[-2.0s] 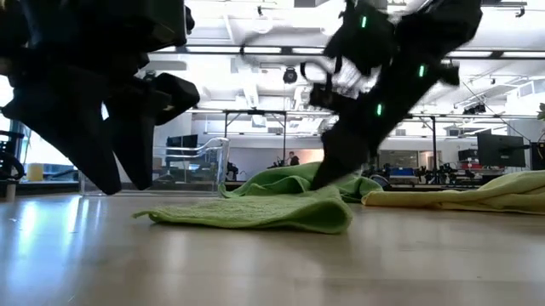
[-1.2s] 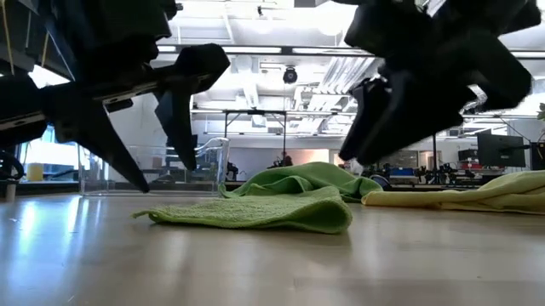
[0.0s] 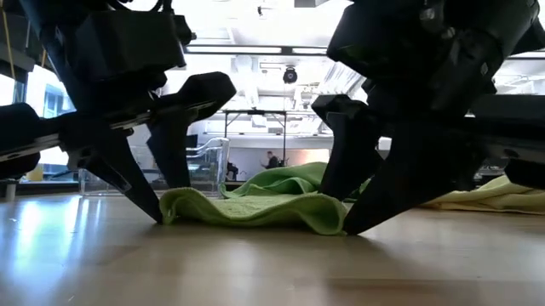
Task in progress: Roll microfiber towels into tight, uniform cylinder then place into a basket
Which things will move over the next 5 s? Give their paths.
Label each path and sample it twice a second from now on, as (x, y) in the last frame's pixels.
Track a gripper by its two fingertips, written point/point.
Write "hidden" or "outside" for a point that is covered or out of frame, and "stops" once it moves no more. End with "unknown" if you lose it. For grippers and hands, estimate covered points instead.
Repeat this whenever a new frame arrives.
light green microfiber towel: (257, 209) (259, 210) (274, 201) (266, 193) (257, 186) (250, 196) (251, 196) (247, 199) (242, 204) stops
robot's left gripper: (182, 201)/(162, 211) (166, 206)/(164, 207) (179, 201)/(178, 201) (173, 202)/(173, 202) (183, 155)/(183, 155) (182, 176)/(182, 176) (181, 177)/(181, 177) (180, 178)/(180, 178) (179, 179)/(180, 178) (155, 140)/(144, 131) (204, 168)/(188, 166)
robot's right gripper: (347, 234)/(322, 216) (355, 237)/(354, 237) (388, 209)/(387, 209) (375, 208)/(375, 208) (358, 172)/(358, 172) (339, 191)/(339, 191) (348, 163)/(348, 172) (320, 162)/(319, 171) (325, 210)/(324, 214) (327, 213)/(326, 217) (328, 214)/(327, 218)

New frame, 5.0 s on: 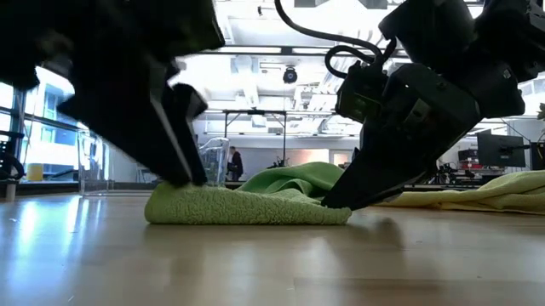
light green microfiber towel: (242, 205) (249, 209) (252, 208) (252, 208) (245, 205) (233, 206) (225, 201) (224, 196) (229, 196) (234, 197) (231, 200)
robot's left gripper: (204, 168)/(188, 166) (183, 200)/(165, 206) (184, 200)/(168, 205) (184, 200)/(171, 204) (183, 200)/(167, 206) (170, 204)/(169, 204) (158, 173)/(158, 172) (166, 184)/(167, 184) (176, 189)/(176, 189) (184, 188)/(184, 188) (184, 188)/(184, 188)
robot's right gripper: (328, 214)/(327, 218) (330, 206)/(327, 210) (338, 168)/(329, 169) (339, 213)/(322, 203) (322, 237)/(314, 229) (324, 239)/(323, 239) (317, 202)/(317, 202) (304, 210)/(304, 210) (317, 199)/(318, 207) (292, 145)/(288, 143) (285, 218)/(281, 207)

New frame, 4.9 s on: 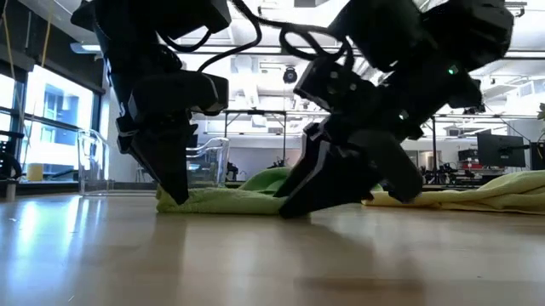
robot's left gripper: (185, 188)/(185, 188) (174, 174)/(174, 173) (183, 141)/(172, 142) (201, 182)/(187, 193) (188, 211)/(186, 212) (177, 209)/(177, 209) (178, 211)/(178, 210) (180, 209)/(179, 205) (176, 167)/(167, 161) (192, 155)/(182, 155) (195, 196)/(185, 200)
robot's right gripper: (281, 213)/(277, 201) (295, 235)/(294, 226) (288, 228)/(292, 224) (287, 227)/(291, 223) (288, 222)/(293, 221) (308, 216)/(307, 215) (311, 220)/(300, 209) (304, 224)/(304, 224) (304, 214)/(304, 215) (300, 213)/(300, 214) (298, 212)/(299, 213)

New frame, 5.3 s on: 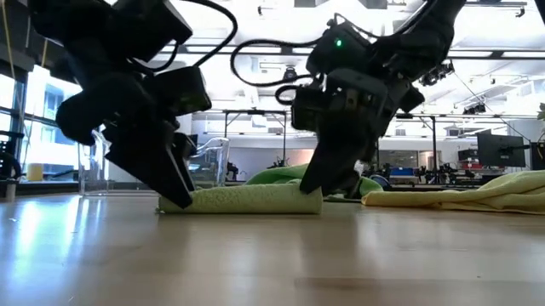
robot's left gripper: (186, 206)/(178, 204) (190, 206)/(186, 202) (190, 206)/(185, 202) (190, 206)/(185, 202) (197, 192)/(193, 188) (199, 132)/(190, 127) (211, 168)/(204, 175) (204, 197)/(200, 201) (205, 203)/(206, 201) stops
robot's right gripper: (304, 190)/(303, 200) (307, 172)/(297, 169) (299, 172)/(291, 169) (297, 199)/(292, 192) (306, 211)/(301, 205) (310, 225)/(310, 225) (308, 224)/(308, 224) (308, 208)/(307, 209) (315, 185)/(306, 182) (344, 196)/(337, 186) (305, 196)/(300, 187)

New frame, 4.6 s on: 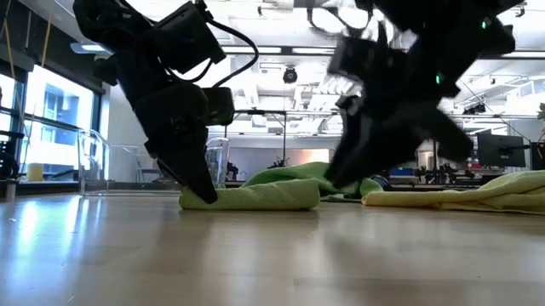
light green microfiber towel: (251, 196) (248, 198) (245, 198) (241, 197) (240, 197) (241, 197) (242, 197) (245, 195) (241, 195) (237, 195) (232, 187)
robot's left gripper: (204, 203)/(205, 201) (207, 202)/(208, 200) (208, 201)/(208, 199) (208, 187)/(206, 183) (213, 141)/(208, 135) (210, 162)/(207, 168) (202, 193)/(202, 194) (196, 202)/(196, 201) (199, 201)/(199, 200) (205, 196)/(206, 192) (202, 145)/(195, 140)
robot's right gripper: (331, 184)/(324, 176) (301, 197)/(297, 187) (299, 209)/(295, 197) (298, 224)/(298, 219) (294, 224)/(294, 224) (295, 219)/(295, 219) (294, 211)/(296, 216) (310, 173)/(302, 173) (299, 199)/(295, 188) (300, 219)/(299, 212) (300, 224)/(300, 224)

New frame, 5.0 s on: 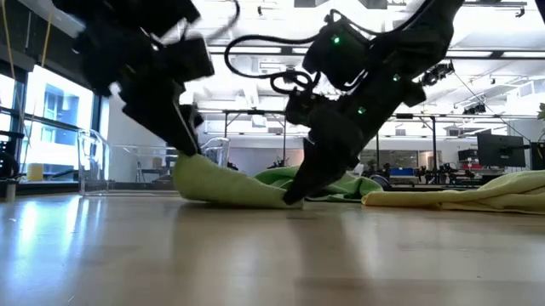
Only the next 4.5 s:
light green microfiber towel: (232, 187) (232, 191) (238, 198) (249, 197) (248, 196) (245, 195) (243, 194) (240, 193) (244, 197) (250, 190)
robot's left gripper: (202, 145)/(195, 140) (214, 158)/(208, 163) (201, 202)/(199, 207) (198, 204)/(198, 203) (207, 203)/(207, 202) (207, 203)/(207, 202) (196, 172)/(193, 164) (203, 151)/(192, 151) (204, 190)/(200, 194) (197, 203)/(198, 197)
robot's right gripper: (300, 224)/(300, 224) (300, 222)/(300, 222) (299, 213)/(299, 215) (309, 170)/(302, 172) (306, 159)/(298, 154) (311, 211)/(300, 199) (305, 214)/(305, 214) (304, 212)/(305, 213) (301, 208)/(302, 212) (316, 173)/(310, 174)

